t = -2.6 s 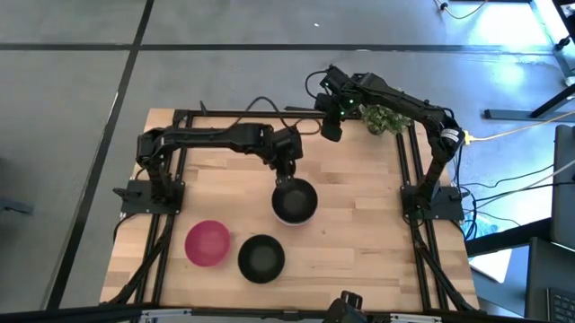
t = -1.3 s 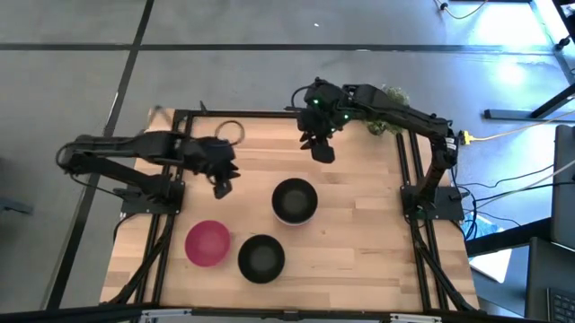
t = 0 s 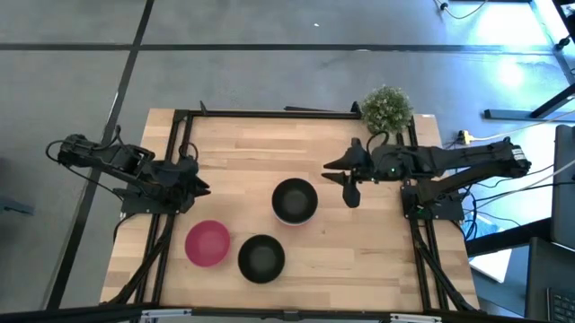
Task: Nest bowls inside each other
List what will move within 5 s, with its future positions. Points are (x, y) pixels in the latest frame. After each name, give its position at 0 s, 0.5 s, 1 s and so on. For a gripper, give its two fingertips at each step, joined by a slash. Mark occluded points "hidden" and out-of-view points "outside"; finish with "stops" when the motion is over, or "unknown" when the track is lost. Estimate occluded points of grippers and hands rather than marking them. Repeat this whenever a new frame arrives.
robot's left gripper: (210, 188)/(211, 193) (210, 183)/(211, 188) (207, 183)/(209, 187) (202, 187)/(205, 192) (201, 199)/(202, 205) (199, 208)/(200, 214) (205, 216)/(205, 223) (206, 216)/(206, 223) (208, 217)/(209, 224) stops

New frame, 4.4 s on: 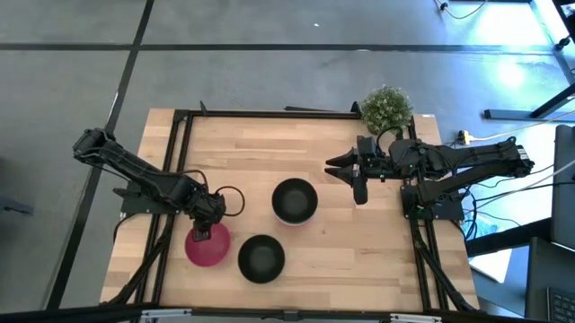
pink bowl: (208, 243) (208, 243) (208, 242) (211, 240) (221, 232) (238, 212) (262, 198) (280, 199) (285, 200) (290, 201) (293, 201)
robot's left gripper: (209, 217)/(210, 224) (210, 218)/(210, 224) (211, 221)/(211, 221) (212, 219)/(212, 219) (218, 213)/(218, 213) (236, 191)/(236, 191) (261, 179)/(261, 179) (281, 178)/(281, 178) (293, 181)/(293, 181) stops
robot's right gripper: (325, 170)/(326, 163) (325, 170)/(326, 163) (325, 170)/(326, 163) (325, 170)/(326, 163) (326, 171)/(327, 164) (328, 174)/(329, 167) (330, 176)/(331, 168) (337, 174)/(338, 166) (343, 175)/(344, 167) (348, 173)/(349, 165) (350, 173)/(351, 165)

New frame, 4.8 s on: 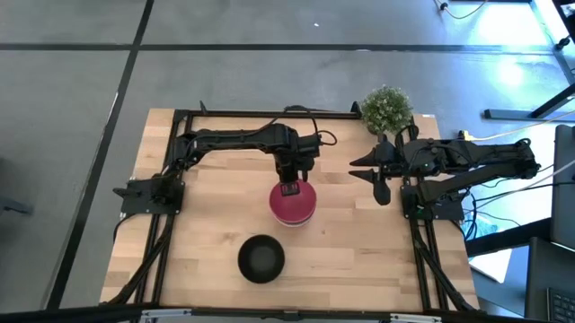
robot's left gripper: (291, 182)/(291, 182) (292, 180)/(293, 185) (295, 176)/(295, 181) (286, 168)/(286, 174) (280, 190)/(280, 196) (261, 196)/(261, 203) (252, 236)/(250, 242) (253, 226)/(253, 232) (255, 235)/(255, 241) stops
robot's right gripper: (349, 173)/(350, 165) (351, 173)/(351, 165) (351, 173)/(351, 165) (351, 173)/(352, 165) (350, 171)/(351, 163) (349, 169)/(350, 162) (345, 168)/(346, 161) (338, 175)/(339, 168) stops

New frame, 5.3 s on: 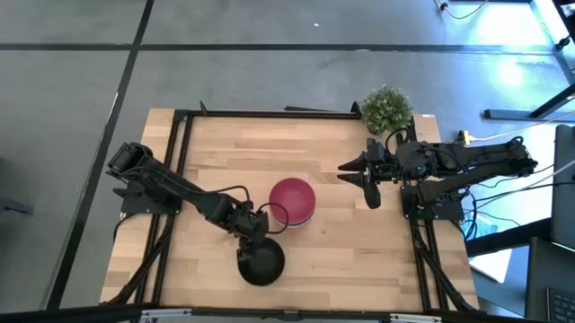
black bowl: (261, 261) (260, 262) (258, 263) (256, 263) (257, 258) (258, 240) (262, 207) (270, 194) (280, 196) (291, 196) (292, 198)
robot's left gripper: (257, 234)/(257, 240) (257, 234)/(257, 240) (259, 239)/(259, 244) (260, 243)/(260, 243) (261, 240)/(261, 240) (264, 223)/(264, 223) (269, 189)/(269, 189) (274, 172)/(274, 172) (280, 182)/(280, 182) (294, 180)/(294, 180) (296, 184)/(296, 184)

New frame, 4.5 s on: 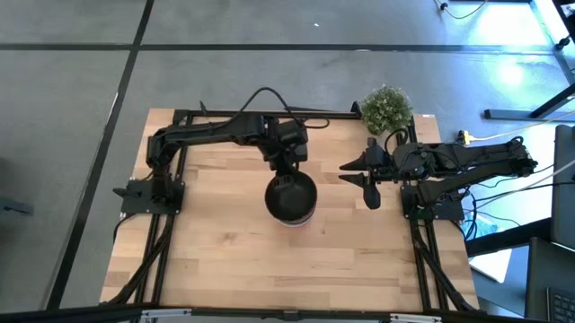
robot's left gripper: (294, 180)/(294, 180) (296, 184)/(296, 184) (294, 185)/(294, 185) (293, 181)/(293, 186) (296, 179)/(297, 184) (295, 175)/(296, 181) (295, 175)/(295, 181) (295, 172)/(295, 178) (301, 160)/(302, 167) (299, 165)/(299, 171) (287, 150)/(288, 157)

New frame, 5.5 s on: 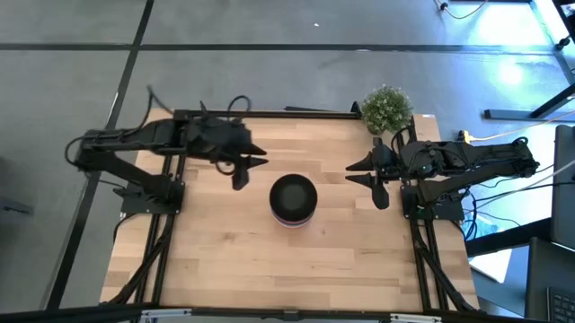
robot's left gripper: (267, 154)/(268, 161) (247, 165)/(247, 170) (234, 163)/(236, 168) (215, 151)/(216, 156) (206, 140)/(209, 144) (217, 143)/(220, 147) (220, 146)/(223, 150) (221, 146)/(224, 149) (219, 142)/(222, 146) stops
robot's right gripper: (346, 178)/(346, 170) (346, 178)/(346, 170) (355, 171)/(356, 164) (371, 160)/(373, 153) (375, 146)/(379, 140) (368, 144)/(372, 139) stops

